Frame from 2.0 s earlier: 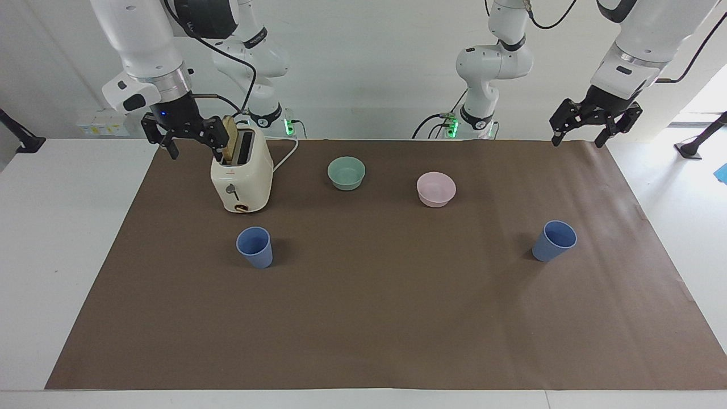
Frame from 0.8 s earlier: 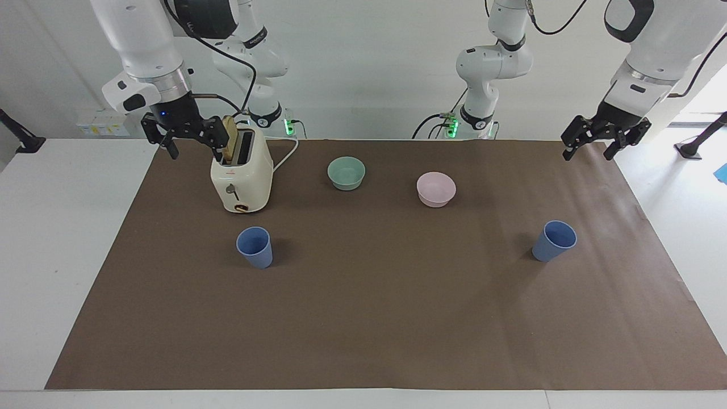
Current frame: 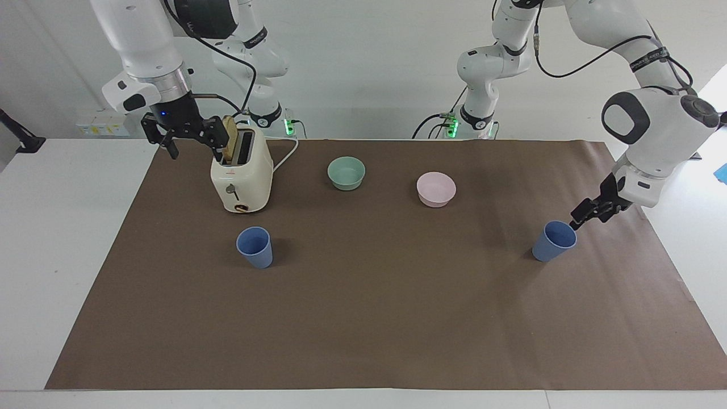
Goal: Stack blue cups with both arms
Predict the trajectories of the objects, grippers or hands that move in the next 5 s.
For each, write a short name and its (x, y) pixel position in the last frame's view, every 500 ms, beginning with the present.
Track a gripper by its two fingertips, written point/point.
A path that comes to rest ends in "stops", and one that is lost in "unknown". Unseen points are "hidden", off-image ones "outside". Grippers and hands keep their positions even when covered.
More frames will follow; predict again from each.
blue cup: (554, 241) (554, 241) (553, 240) (565, 244) (499, 242) (419, 239) (389, 244) stops
robot's left gripper: (576, 227)/(603, 220) (557, 234)/(583, 227) (560, 235)/(570, 232) (586, 238)/(587, 238) (518, 236)/(519, 235) (426, 234)/(428, 233) (399, 238)/(400, 238) (395, 238)/(399, 237) (397, 243)/(425, 236) (454, 232)/(487, 225) (514, 214)/(550, 210)
robot's right gripper: (177, 156)/(218, 158) (177, 156)/(218, 158) (177, 156)/(218, 158) (177, 156)/(218, 158) (177, 156)/(218, 158) (177, 156)/(218, 158) (177, 156)/(218, 158) (177, 156)/(218, 158) (183, 162)/(222, 163) (203, 216)/(238, 217) (215, 230)/(249, 231)

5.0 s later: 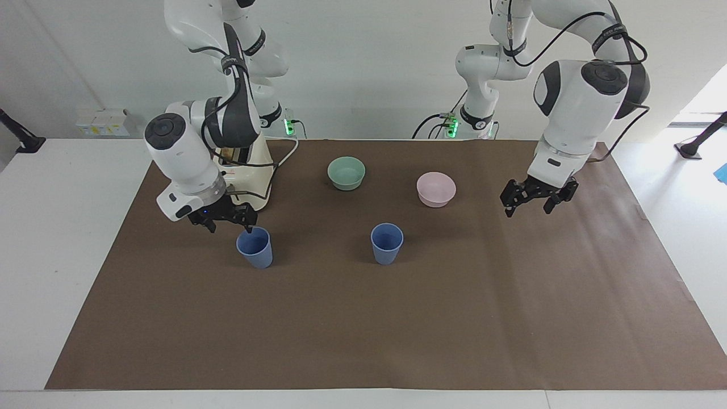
blue cup: (256, 248) (256, 248) (256, 248) (256, 245) (269, 226) (322, 206) (367, 199) (385, 210) (384, 218) (389, 226) (388, 230)
robot's left gripper: (513, 214)/(549, 211) (548, 191)/(587, 191) (558, 151)/(600, 152) (550, 147)/(590, 147) stops
robot's right gripper: (215, 230)/(249, 231) (220, 241)/(253, 241) (230, 250)/(251, 250) (241, 249)/(243, 249) (246, 224)/(248, 224) (307, 206)/(308, 206) (352, 197)/(354, 197) (369, 212)/(370, 211) (368, 219)/(369, 219) (373, 227)/(374, 227) (369, 230)/(379, 229)

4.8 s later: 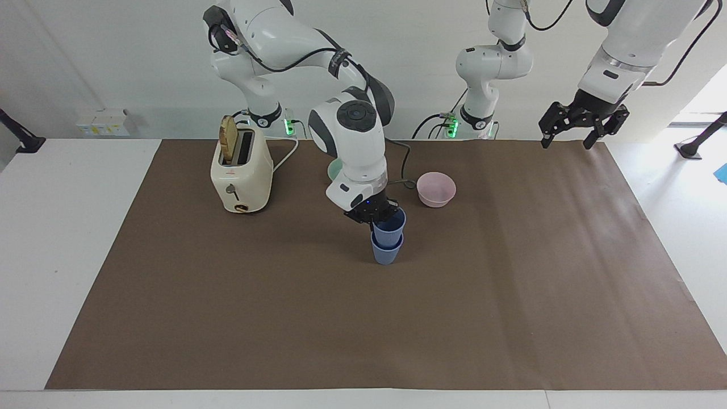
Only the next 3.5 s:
robot's right gripper: (373, 229)/(374, 229) (365, 230)/(384, 229) (326, 233)/(363, 234) (232, 221)/(274, 220) (183, 182)/(229, 182) (196, 155)/(238, 155) (189, 138)/(232, 139) (190, 138)/(232, 139)

